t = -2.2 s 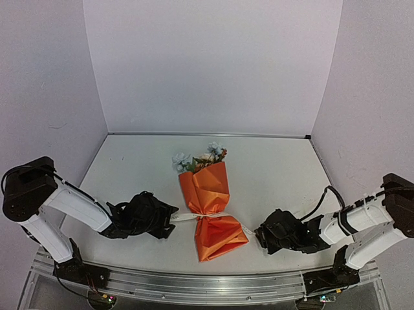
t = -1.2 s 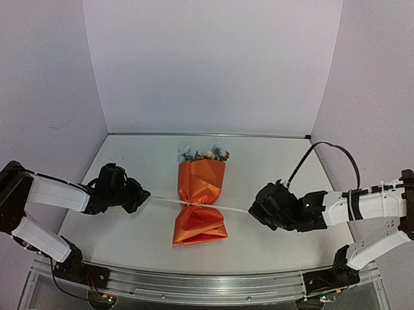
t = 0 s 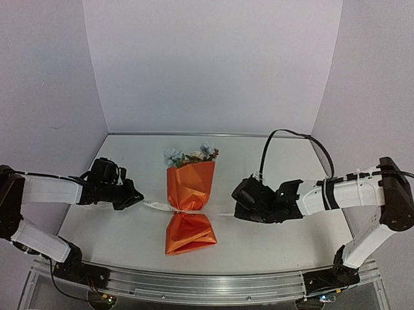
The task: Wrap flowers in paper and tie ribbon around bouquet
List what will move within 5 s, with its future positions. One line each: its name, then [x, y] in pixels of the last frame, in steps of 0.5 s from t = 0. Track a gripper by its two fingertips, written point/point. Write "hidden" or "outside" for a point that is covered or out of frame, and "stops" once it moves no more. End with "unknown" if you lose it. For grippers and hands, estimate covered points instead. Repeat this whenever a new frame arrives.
cream printed ribbon: [184, 211] [195, 212] [206, 214] [211, 215] stops
left gripper: [144, 196]/[143, 199] [151, 191]/[150, 194] [158, 186]/[158, 189] [164, 183]/[163, 185] [169, 182]/[168, 184] [171, 183]/[170, 185] [172, 186]/[172, 188] [176, 198]/[174, 200] [176, 199]/[175, 202] [177, 195]/[177, 197] [187, 200]/[186, 203]
right gripper: [235, 213]/[235, 216] [204, 205]/[204, 209] [171, 196]/[171, 200] [159, 192]/[159, 196] [166, 191]/[165, 196] [174, 190]/[174, 194] [181, 189]/[182, 193] [185, 191]/[185, 194] [187, 191]/[187, 194] stops

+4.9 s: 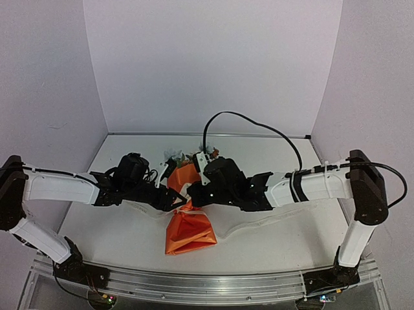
orange-wrapped flower bouquet: [190, 201] [190, 201] [190, 201] [191, 201] [192, 201] [193, 201] [193, 199] [194, 201] [196, 205] [198, 208] [199, 209]
cream printed ribbon: [211, 214] [211, 214] [211, 214] [211, 213] [211, 213] [211, 212] [208, 209] [204, 206] [201, 202] [198, 199] [196, 199]
right gripper: [187, 189]/[188, 192] [187, 186]/[188, 189] [188, 187]/[188, 191] [216, 197]/[221, 203] [254, 209]/[266, 219] [262, 213]/[268, 218] [259, 201]/[261, 204] [241, 187]/[244, 189] [219, 174]/[221, 177] [197, 161]/[199, 164] [189, 161]/[191, 163]

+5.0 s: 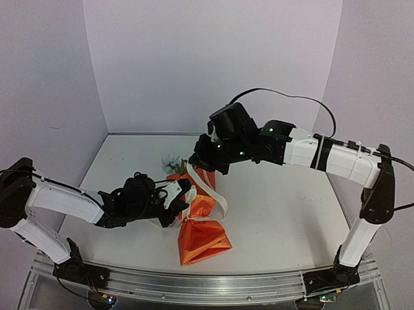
cream printed ribbon: [196, 199] [189, 201] [188, 203] [187, 204] [188, 205] [190, 207] [189, 206] [189, 205] [188, 205] [185, 206] [184, 206]
left gripper: [190, 205]/[188, 207] [189, 204]/[188, 207] [184, 206]/[182, 209] [184, 204]/[183, 207] [183, 203]/[182, 206] [181, 203]/[180, 205] [181, 204]/[180, 206] [181, 204]/[180, 207] [180, 205]/[179, 208] stops
right gripper: [189, 161]/[191, 163] [166, 167]/[168, 170] [162, 168]/[165, 170] [163, 173]/[166, 176] [173, 176]/[185, 180] [184, 178]/[205, 185] [198, 186]/[212, 192] [213, 194]/[219, 199] [212, 196]/[215, 201] [203, 196]/[207, 202] [194, 197]/[198, 203]

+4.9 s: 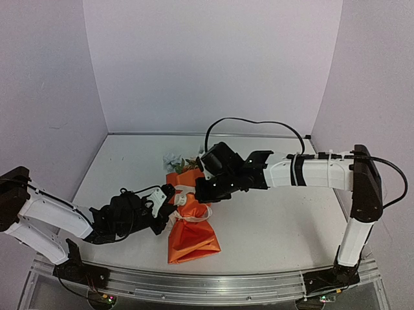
left gripper: [178, 206]/[177, 209] [178, 207]/[177, 210] [183, 205]/[182, 208] [185, 206]/[184, 208] stops
right gripper: [195, 196]/[199, 202] [185, 204]/[193, 210] [184, 189]/[195, 194] [184, 198]/[193, 203] [187, 196]/[203, 201] [187, 201]/[197, 204] [192, 200]/[195, 203] [190, 201]/[196, 203] [187, 201]/[197, 203] [188, 203]/[197, 205] [188, 198]/[191, 201]

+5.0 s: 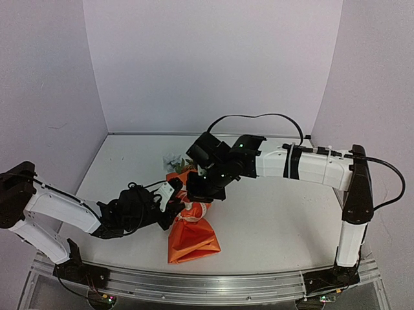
cream printed ribbon: [182, 207] [181, 206] [179, 206] [178, 206] [177, 204] [174, 202] [184, 214] [191, 220] stops
left gripper: [180, 199]/[185, 206] [179, 195]/[182, 201] [178, 191]/[179, 195] [176, 188]/[176, 191] [170, 180]/[169, 183] [167, 176]/[166, 180] [202, 206]/[202, 210] [226, 215]/[227, 220] [209, 189]/[211, 195] [174, 183]/[180, 189] [174, 192]/[177, 195]
right gripper: [188, 198]/[191, 201] [189, 197]/[193, 200] [191, 197]/[194, 199] [192, 196]/[195, 198] [193, 194]/[195, 196] [193, 189]/[196, 191] [191, 182]/[194, 184] [190, 180]/[193, 181] [191, 180]/[194, 182] [182, 190]/[185, 192] [180, 191]/[183, 192]

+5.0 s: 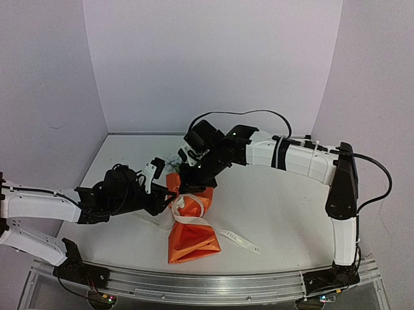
left gripper: [175, 192]/[177, 195] [174, 188]/[175, 191] [173, 186]/[172, 188] [169, 185]/[168, 188] [165, 182]/[164, 185] [166, 183]/[165, 186] [166, 185]/[166, 187] [165, 185]/[165, 188] [164, 186]/[164, 189] [165, 188]/[165, 191] [168, 194]/[167, 197]
right gripper: [180, 191]/[182, 192] [179, 191]/[186, 194] [182, 199]/[193, 205] [173, 219]/[186, 229] [166, 214]/[181, 229] [168, 215]/[182, 230] [173, 222]/[186, 236] [181, 224]/[193, 238] [191, 225]/[201, 240] [198, 226]/[207, 241] [201, 226]/[210, 241]

